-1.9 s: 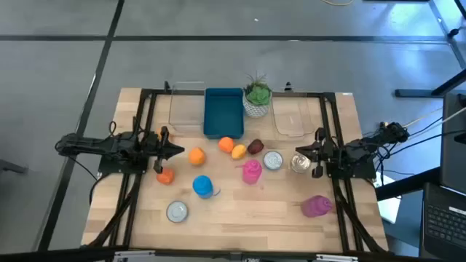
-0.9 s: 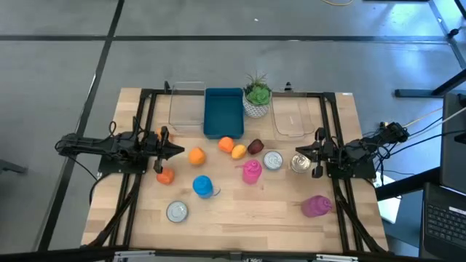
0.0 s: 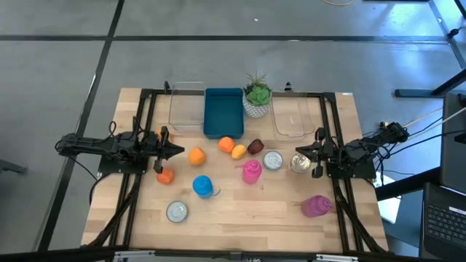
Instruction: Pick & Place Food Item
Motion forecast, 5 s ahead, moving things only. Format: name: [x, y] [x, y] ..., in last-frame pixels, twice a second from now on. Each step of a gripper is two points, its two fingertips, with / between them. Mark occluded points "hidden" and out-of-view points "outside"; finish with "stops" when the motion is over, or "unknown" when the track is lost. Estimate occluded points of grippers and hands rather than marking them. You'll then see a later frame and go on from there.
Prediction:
robot's left gripper: [185, 151]/[185, 152] [185, 151]/[185, 152] [186, 151]/[185, 152] [186, 151]/[185, 152] [186, 151]/[185, 152] [185, 150]/[185, 150] [184, 146]/[184, 146] [184, 146]/[184, 147] [184, 144]/[184, 149] [184, 137]/[185, 147] [176, 125]/[179, 135]
robot's right gripper: [296, 150]/[296, 148] [296, 150]/[296, 149] [296, 150]/[296, 148] [296, 149]/[296, 148] [296, 150]/[296, 148] [296, 150]/[296, 148] [296, 150]/[296, 148] [296, 150]/[296, 148] [297, 150]/[297, 149] [299, 144]/[299, 143] [302, 145]/[302, 138]

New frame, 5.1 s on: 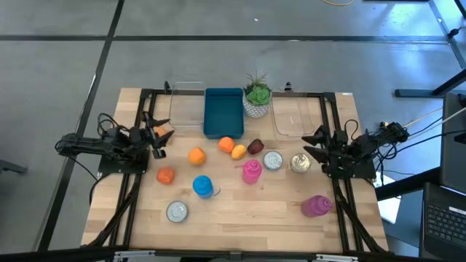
robot's left gripper: [173, 122]/[177, 132] [159, 116]/[164, 126] [170, 130]/[170, 141] [191, 143]/[189, 153] [216, 149]/[214, 161] [235, 159]/[233, 170] [256, 179]/[252, 191] [261, 191]/[257, 203] [262, 186]/[260, 197] stops
robot's right gripper: [305, 148]/[303, 138] [308, 150]/[304, 136] [311, 154]/[304, 141] [308, 166]/[301, 151] [307, 195]/[301, 182] [318, 184]/[320, 168] [328, 194]/[327, 177] [335, 200]/[336, 183] [335, 211]/[334, 192] [332, 217]/[333, 197] [326, 206]/[328, 187]

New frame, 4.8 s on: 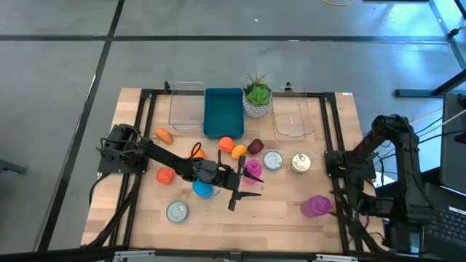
purple bottle: [316, 206] [316, 206] [316, 206] [316, 206] [316, 206] [316, 206] [315, 205] [315, 205] [311, 199] [307, 190] [302, 182]
robot's left gripper: [262, 186]/[260, 197] [262, 186]/[260, 198] [262, 186]/[260, 198] [262, 186]/[260, 198] [262, 186]/[260, 198] [262, 186]/[260, 197] [262, 186]/[260, 197] [262, 186]/[260, 197] [262, 186]/[260, 197] [262, 185]/[260, 196] [264, 175]/[263, 186]
robot's right gripper: [327, 211]/[330, 191] [324, 202]/[327, 184] [325, 207]/[328, 189] [325, 208]/[327, 189] [324, 208]/[326, 190] [324, 207]/[326, 191] [324, 204]/[325, 195] [324, 201]/[325, 198] [325, 199]/[325, 195] [321, 188]/[322, 185] [317, 180]/[317, 176]

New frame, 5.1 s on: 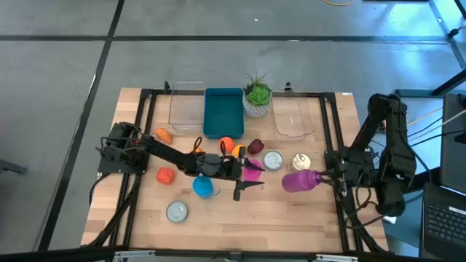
purple bottle: [301, 180] [296, 173] [283, 167] [278, 174] [273, 180] [280, 192] [286, 200] [286, 202] [281, 199] stops
robot's left gripper: [264, 175]/[263, 186] [264, 167]/[263, 178] [264, 156]/[264, 168] [265, 161]/[263, 176] [265, 157]/[264, 173] [273, 167]/[273, 182] [287, 184]/[285, 200] [288, 193]/[285, 209] [289, 190]/[286, 206] [289, 188]/[286, 203] [289, 190]/[286, 202]
robot's right gripper: [317, 178]/[317, 175] [309, 172]/[309, 168] [297, 167]/[296, 164] [286, 172]/[285, 168] [282, 176]/[281, 172] [288, 187]/[287, 184] [292, 194]/[291, 191] [292, 193]/[291, 190] stops

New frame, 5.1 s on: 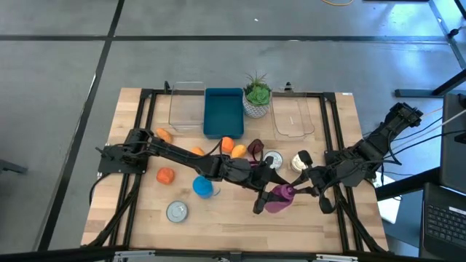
purple bottle: [279, 199] [279, 197] [275, 186] [261, 164] [239, 136] [227, 122] [221, 119] [221, 113] [213, 100] [200, 88] [196, 84]
robot's left gripper: [288, 190]/[286, 202] [288, 190]/[286, 201] [286, 185]/[284, 197] [266, 153]/[265, 166] [241, 117]/[243, 129] [223, 104]/[225, 115] [217, 102]/[219, 111] [221, 98]/[223, 105] [210, 81]/[213, 88] [195, 71]/[201, 76] [191, 67]/[197, 72]
robot's right gripper: [289, 193]/[287, 189] [289, 196]/[286, 187] [294, 198]/[287, 180] [309, 180]/[305, 159] [312, 169]/[312, 149] [312, 168]/[313, 150] [306, 167]/[310, 152] [303, 167]/[308, 152] [300, 163]/[306, 150] [288, 162]/[293, 150] [279, 157]/[282, 144]

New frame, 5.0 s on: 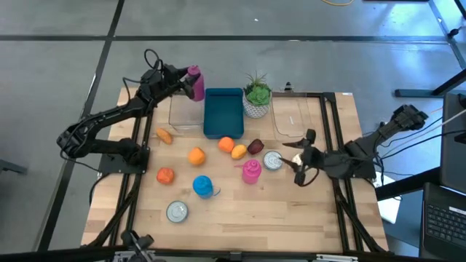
robot's right gripper: [279, 157]/[282, 144] [275, 151]/[278, 138] [273, 149]/[276, 136] [272, 148]/[276, 135] [272, 148]/[275, 135] [272, 147]/[275, 135] [271, 146]/[274, 134] [268, 146]/[271, 133] stops

